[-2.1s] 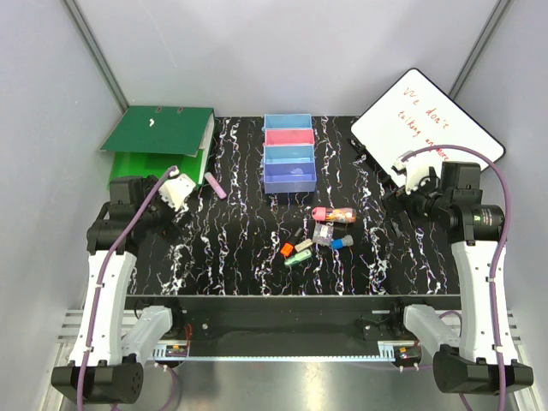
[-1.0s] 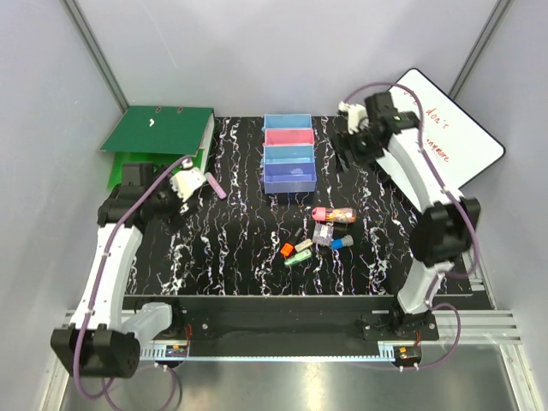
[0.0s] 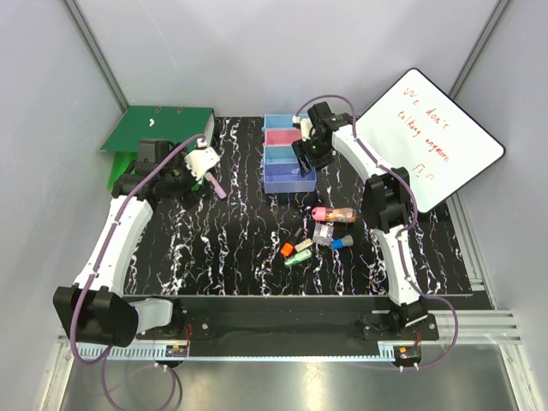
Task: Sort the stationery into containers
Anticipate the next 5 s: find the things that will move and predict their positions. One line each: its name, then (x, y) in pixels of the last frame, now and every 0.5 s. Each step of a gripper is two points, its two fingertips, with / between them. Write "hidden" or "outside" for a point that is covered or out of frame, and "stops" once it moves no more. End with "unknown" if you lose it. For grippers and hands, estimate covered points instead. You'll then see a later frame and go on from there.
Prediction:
blue, pink and purple drawer organizer: (289, 153) (280, 162) (281, 164) (287, 156) (290, 152) stops
robot's left gripper: (183, 169)/(201, 195) (183, 168)/(202, 194) (186, 169)/(204, 195) (189, 175)/(206, 200) (191, 179)/(208, 204) (193, 183)/(209, 208) (193, 187)/(209, 211) stops
robot's right gripper: (302, 176)/(316, 171) (314, 172)/(314, 172) (319, 164)/(319, 164) (324, 150)/(328, 142) (331, 148)/(339, 130) (302, 133)/(308, 124) (281, 173)/(284, 165) (284, 172)/(286, 165) (283, 170)/(285, 165) (282, 163)/(284, 157) (286, 164)/(288, 158)

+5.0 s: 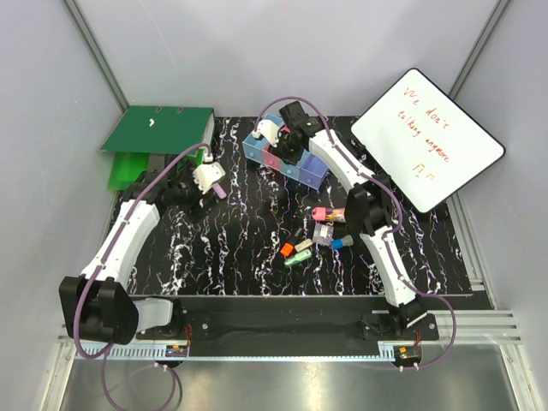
blue, pink and purple drawer organizer: (291, 151) (287, 150) (283, 149) (290, 155) (298, 162) (296, 164) (292, 164) stops
robot's left gripper: (194, 188)/(210, 212) (195, 189)/(211, 213) (195, 189)/(211, 213) (196, 190)/(211, 213) (199, 191)/(214, 215) (200, 192)/(215, 215) (199, 191)/(216, 213) (198, 187)/(222, 197) (209, 196)/(232, 195) (209, 195)/(231, 193) (216, 192)/(231, 192)
robot's right gripper: (286, 163)/(288, 157) (290, 167)/(290, 167) (292, 166)/(292, 166) (304, 176)/(304, 176) (309, 179)/(309, 179) (308, 181)/(308, 181) (303, 187)/(302, 172) (301, 164)/(309, 145) (312, 144)/(327, 126) (314, 151)/(329, 133) (313, 149)/(329, 131)

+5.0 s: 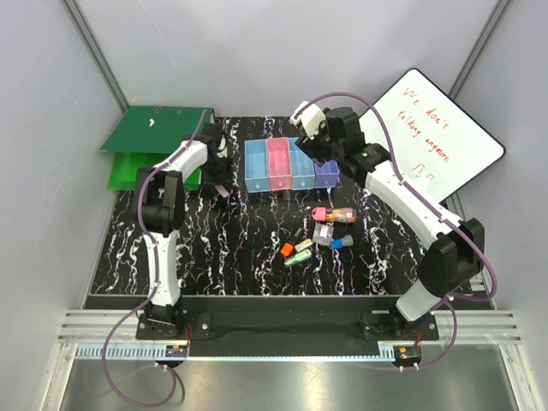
pale pink highlighter: (217, 184) (218, 184) (218, 183) hidden hidden (263, 152) (277, 155) stops
robot's left gripper: (216, 192)/(231, 192) (222, 192)/(227, 192) (218, 190)/(223, 191) (209, 172)/(214, 174) (224, 161)/(229, 165) (244, 163)/(247, 169) (256, 165)/(258, 171) stops
robot's right gripper: (313, 149)/(329, 131) (314, 146)/(331, 128) (315, 150)/(332, 133) (305, 156)/(324, 138) (292, 147)/(308, 134) (290, 146)/(301, 138) (278, 161)/(286, 150) (277, 163)/(284, 153) (278, 163)/(283, 157) (277, 162)/(282, 156) (277, 162)/(277, 161)

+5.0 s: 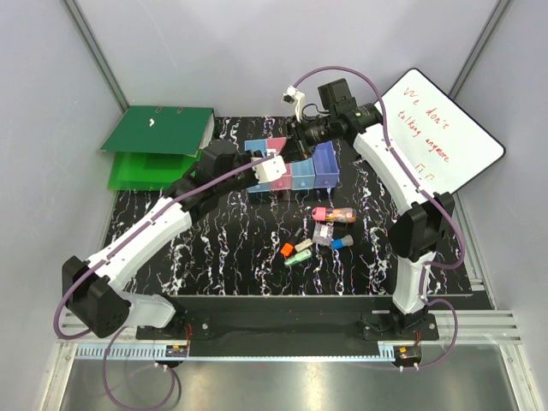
pale pink highlighter: (277, 154) (277, 155) hidden hidden hidden hidden hidden hidden (314, 161) stops
robot's left gripper: (257, 163)/(259, 169) (252, 151)/(266, 181) (236, 151)/(256, 179) (228, 157)/(248, 186) (225, 158)/(245, 186) (226, 157)/(245, 185) (226, 157)/(246, 185) (230, 160)/(248, 188) (243, 189)/(257, 215) (254, 222)/(273, 242) (268, 233)/(287, 252)
robot's right gripper: (277, 162)/(277, 161) (280, 162)/(282, 161) (305, 143)/(307, 141) (328, 142)/(329, 141) (328, 144)/(330, 143) (325, 153)/(327, 152) (317, 160)/(323, 156) (318, 165)/(329, 156) (329, 129)/(344, 119) (349, 110)/(368, 100) (350, 115)/(368, 104)

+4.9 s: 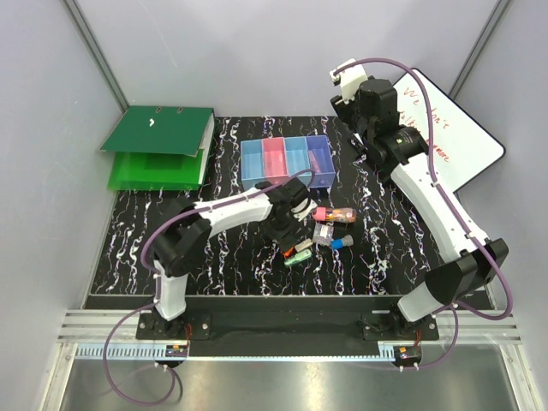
black highlighter with orange cap: (293, 242) (295, 241) (295, 240) (289, 233) (289, 232) (289, 232) hidden hidden (308, 167) stops
robot's left gripper: (266, 231)/(284, 251) (274, 230)/(293, 249) (279, 232)/(297, 251) (271, 229)/(287, 244) (275, 231)/(285, 241) (282, 234)/(283, 236) (272, 228)/(275, 232) (255, 182)/(260, 188) (280, 169)/(283, 175) (293, 171)/(296, 177) (298, 170)/(300, 177)
robot's right gripper: (350, 112)/(368, 102) (350, 119)/(368, 108) (349, 122)/(367, 111) (348, 124)/(366, 114) (348, 124)/(366, 114) (348, 124)/(366, 114) (350, 122)/(367, 113) (331, 146)/(348, 137) (312, 165)/(323, 156) (313, 164)/(320, 158) (312, 167)/(318, 162)

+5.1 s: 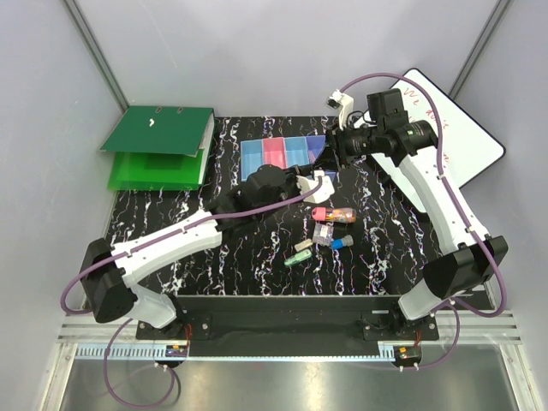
black highlighter with orange cap: (311, 167) (313, 167) (337, 147) hidden hidden (321, 160) (320, 161) (319, 161) (319, 160) hidden (319, 159)
robot's left gripper: (298, 170)/(301, 177) (292, 157)/(304, 185) (246, 171)/(264, 200) (236, 190)/(251, 219) (238, 192)/(253, 221) (238, 188)/(253, 217) (238, 184)/(253, 213) (235, 185)/(248, 215) (206, 169)/(227, 192) stops
robot's right gripper: (313, 167)/(317, 163) (316, 166)/(317, 165) (335, 146)/(335, 146) (327, 145)/(327, 145) (321, 146)/(322, 146) (315, 160)/(323, 155) (319, 136)/(332, 127) (347, 180)/(355, 162) (344, 186)/(348, 167) (330, 175)/(333, 157) (321, 176)/(322, 168)

